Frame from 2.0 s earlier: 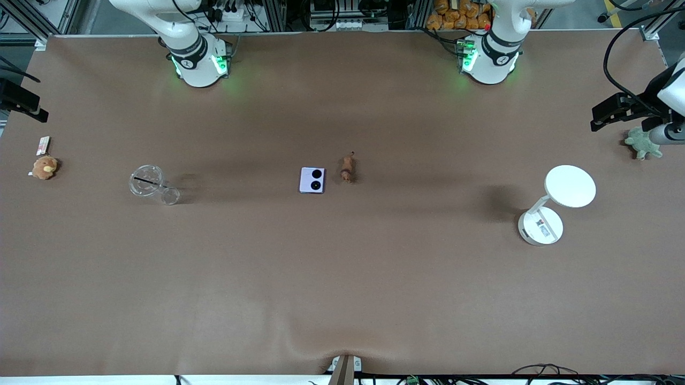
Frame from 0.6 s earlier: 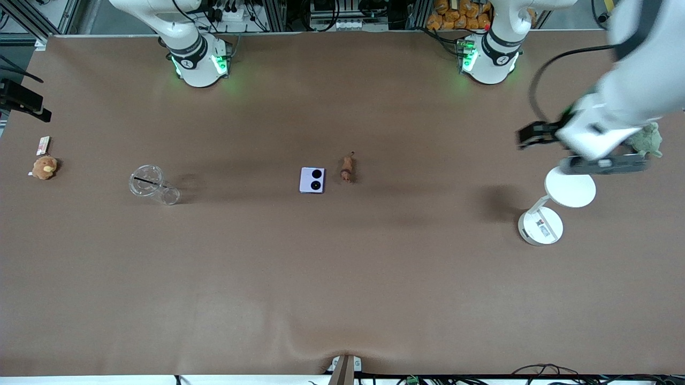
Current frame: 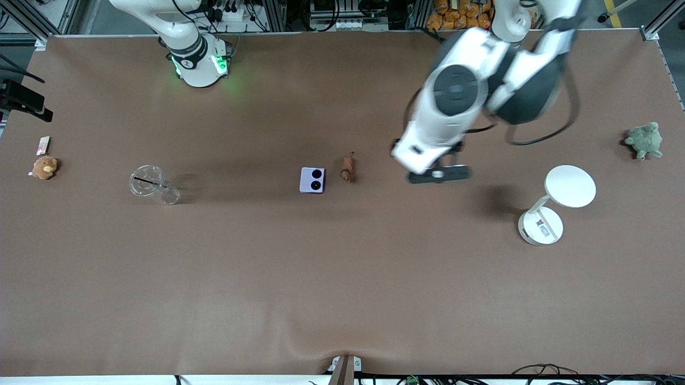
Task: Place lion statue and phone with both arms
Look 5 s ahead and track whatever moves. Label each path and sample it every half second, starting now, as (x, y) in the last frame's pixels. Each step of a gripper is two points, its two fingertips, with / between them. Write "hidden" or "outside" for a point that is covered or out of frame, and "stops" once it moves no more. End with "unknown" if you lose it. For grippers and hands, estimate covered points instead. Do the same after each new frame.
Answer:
robot's left gripper: (403, 157)/(440, 153) (340, 159)/(371, 157) (335, 169)/(362, 167) (333, 166)/(359, 165) (341, 170)/(353, 169) (353, 192)/(364, 190) (427, 225)/(439, 220) (507, 243)/(519, 240) (513, 242)/(526, 242) (500, 241)/(512, 241) (490, 241)/(502, 241)
robot's right gripper: (4, 118)/(51, 118) (4, 118)/(51, 118) (5, 118)/(51, 118) (16, 120)/(63, 119) (45, 126)/(91, 120) (90, 127)/(133, 122) (153, 133)/(188, 126) (203, 140)/(237, 140) (251, 153)/(282, 152) (278, 165)/(306, 165) (286, 175)/(313, 175)

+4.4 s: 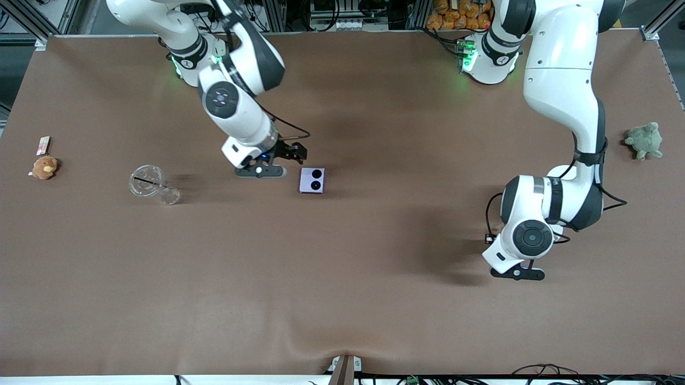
lavender flip phone: (312, 180) (312, 180) (312, 180) (312, 180) (312, 180) (312, 180) (312, 180) (310, 182) (275, 189) (234, 192) (217, 193)
robot's left gripper: (502, 241)/(515, 242) (492, 240)/(504, 241) (484, 243)/(509, 245) (505, 243)/(542, 242) (543, 195)/(587, 193) (573, 144)/(619, 147) (565, 132)/(611, 137) (570, 121)/(618, 126) (570, 121)/(618, 125) (572, 122)/(620, 124) (576, 122)/(624, 124)
robot's right gripper: (270, 161)/(300, 161) (285, 173)/(312, 172) (287, 176)/(314, 176) (292, 179)/(318, 179) (295, 178)/(321, 179) (299, 178)/(324, 179) (298, 178)/(324, 179) (299, 180)/(321, 181) (268, 184)/(291, 188) (221, 184)/(245, 187) (208, 186)/(231, 189)

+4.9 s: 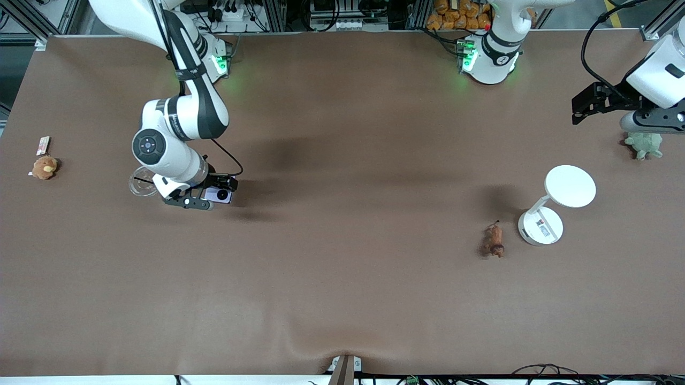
robot's right gripper: (209, 185)/(232, 188) (206, 188)/(229, 191) (205, 191)/(227, 195) (203, 193)/(229, 197) (200, 189)/(228, 192) (151, 178)/(186, 181) (82, 157)/(121, 161) (82, 152)/(122, 157) (76, 152)/(115, 157) (28, 135)/(68, 141) (12, 101)/(53, 107)

